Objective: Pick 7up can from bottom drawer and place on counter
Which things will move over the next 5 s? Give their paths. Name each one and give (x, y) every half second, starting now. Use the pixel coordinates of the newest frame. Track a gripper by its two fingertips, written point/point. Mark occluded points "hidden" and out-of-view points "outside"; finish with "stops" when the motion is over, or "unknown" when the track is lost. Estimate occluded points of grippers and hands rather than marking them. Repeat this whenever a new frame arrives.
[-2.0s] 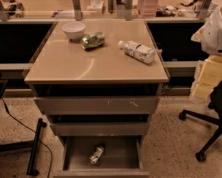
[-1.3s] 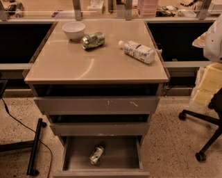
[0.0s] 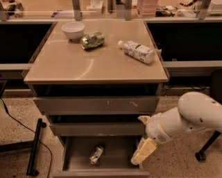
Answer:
robot gripper: (134, 162)/(139, 118) (126, 165)/(134, 123) (126, 164)/(135, 121) (116, 166)/(130, 129) (108, 168)/(124, 134) (102, 169)/(118, 137) (99, 169)/(117, 138) (93, 169)/(113, 140) (89, 169)/(110, 142) (88, 170)/(107, 143) (84, 172)/(100, 145)

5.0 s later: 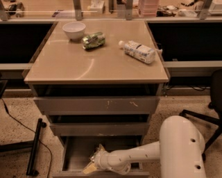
silver-white 7up can: (97, 155) (97, 155) (97, 155) (97, 155) (97, 155) (97, 155) (96, 155) (96, 154) (96, 154) (97, 154) (105, 151)
robot gripper: (84, 172)/(100, 145) (84, 171)/(100, 144) (84, 170)/(100, 143) (85, 169)/(101, 143) (87, 168)/(102, 143) (87, 167)/(103, 143) (86, 166)/(102, 143) (87, 163)/(100, 145) (87, 163)/(100, 145) (88, 163)/(101, 145) (96, 159)/(110, 142)

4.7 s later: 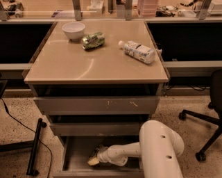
silver-white 7up can: (97, 154) (109, 149) (122, 145) (131, 148) (133, 150) (133, 156) (137, 159) (138, 157) (134, 151) (132, 141) (132, 134)
robot gripper: (89, 163)/(101, 145) (100, 157)/(115, 141) (111, 151)/(128, 136) (120, 154)/(139, 139) (121, 157)/(142, 141) (121, 166)/(142, 145) (124, 171)/(145, 146) (126, 171)/(146, 143) (122, 168)/(140, 134) (121, 159)/(137, 122) (121, 154)/(136, 114)

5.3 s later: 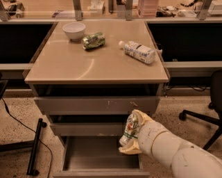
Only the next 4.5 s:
silver-white 7up can: (130, 130) (130, 110) (130, 87) (127, 73) (125, 64) (120, 56) (117, 51) (118, 50) (110, 52) (98, 56)
robot gripper: (120, 149)/(134, 111) (120, 129)/(134, 91) (121, 107)/(134, 68) (120, 92)/(129, 52) (118, 83)/(126, 43) (115, 74)/(121, 38) (112, 67)/(117, 34) (112, 66)/(118, 33) (113, 66)/(120, 29) (113, 67)/(123, 23)

